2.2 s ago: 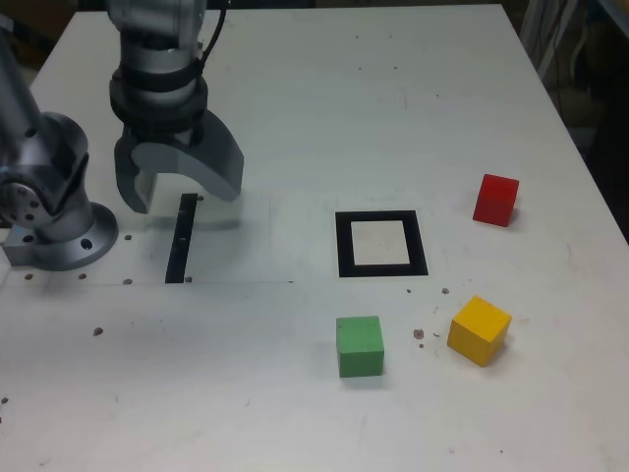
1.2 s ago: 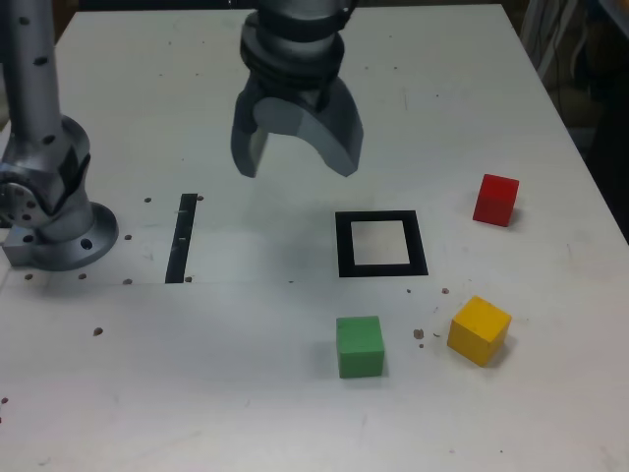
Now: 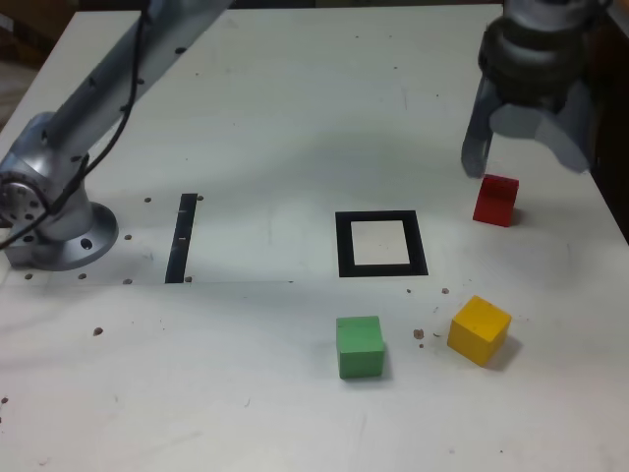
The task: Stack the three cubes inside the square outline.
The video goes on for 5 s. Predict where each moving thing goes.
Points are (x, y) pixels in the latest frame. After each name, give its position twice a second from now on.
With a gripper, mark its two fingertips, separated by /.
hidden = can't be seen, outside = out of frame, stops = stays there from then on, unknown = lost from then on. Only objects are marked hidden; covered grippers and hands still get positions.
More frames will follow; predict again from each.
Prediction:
red cube: (496, 200) (495, 200) (494, 200) (487, 193) (473, 176) (406, 180) (350, 208) (365, 223) (371, 230) stops
gripper: (575, 178)/(485, 160) (542, 219)/(465, 195) (511, 219)/(463, 203) (495, 217)/(464, 207) (485, 203)/(463, 196) (419, 199)/(393, 193) (356, 223)/(331, 220) (370, 236)/(346, 234) (417, 247)/(350, 240) (421, 235)/(340, 223) (453, 219)/(359, 197)

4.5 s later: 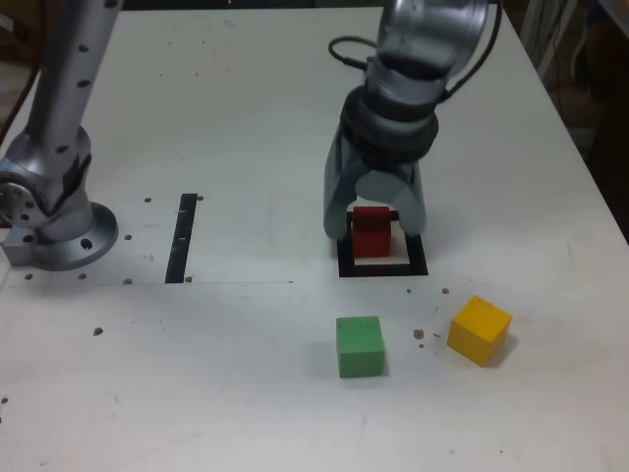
yellow cube: (480, 330) (480, 330) (480, 330) (480, 330) (480, 330) (473, 318) (466, 305) (445, 276) (368, 181) (348, 170) (361, 193)
gripper: (421, 235)/(340, 223) (453, 219)/(359, 197) (511, 263)/(406, 232) (537, 341)/(441, 295) (499, 361)/(433, 325) (490, 358)/(444, 333) (468, 347)/(456, 340) (433, 274)/(425, 270) (345, 167)/(337, 165) (334, 180)/(327, 180) (352, 206)/(345, 205)

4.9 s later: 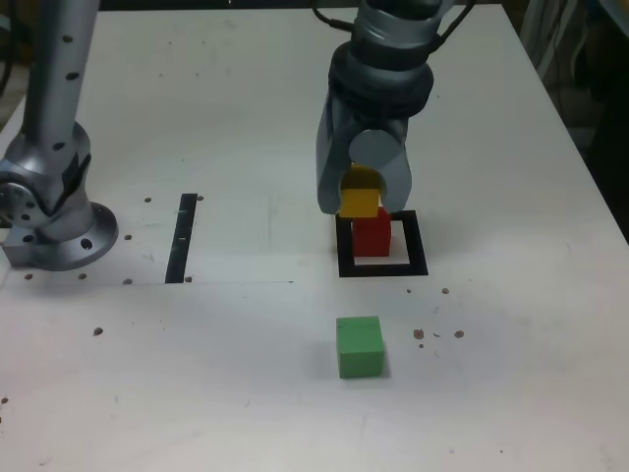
yellow cube: (359, 191) (371, 200) (371, 205) (370, 201) (370, 201) (370, 201) (370, 201) hidden hidden hidden (370, 201)
green cube: (360, 346) (360, 346) (360, 346) (360, 346) (360, 346) (360, 346) (360, 346) (360, 346) (359, 347) (350, 348) (325, 260)
gripper: (348, 202)/(341, 201) (361, 211)/(353, 210) (408, 221)/(353, 216) (426, 198)/(340, 192) (432, 234)/(323, 228) (412, 318)/(306, 310) (400, 335)/(301, 330) (397, 360)/(314, 355) (377, 353)/(329, 350) (349, 361)/(326, 360) (327, 298)/(309, 298)

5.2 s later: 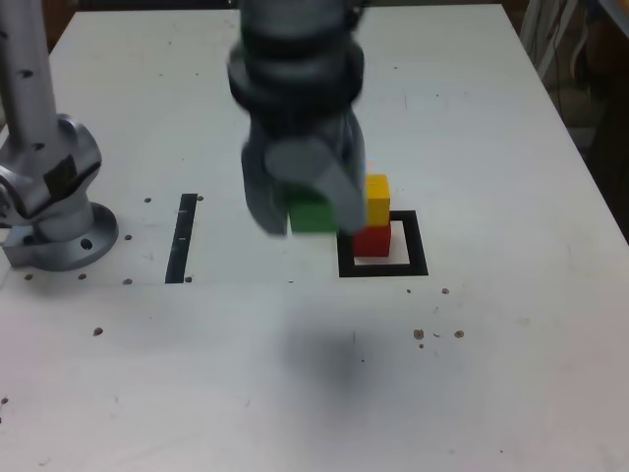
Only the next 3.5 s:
green cube: (313, 201) (333, 121) (358, 153) (369, 169) stops
gripper: (319, 218)/(300, 218) (336, 139)/(319, 138) (365, 177)/(348, 176) (374, 187)/(353, 185) (429, 190)/(350, 183) (413, 149)/(317, 143) (276, 146)/(174, 135) (228, 216)/(138, 205)

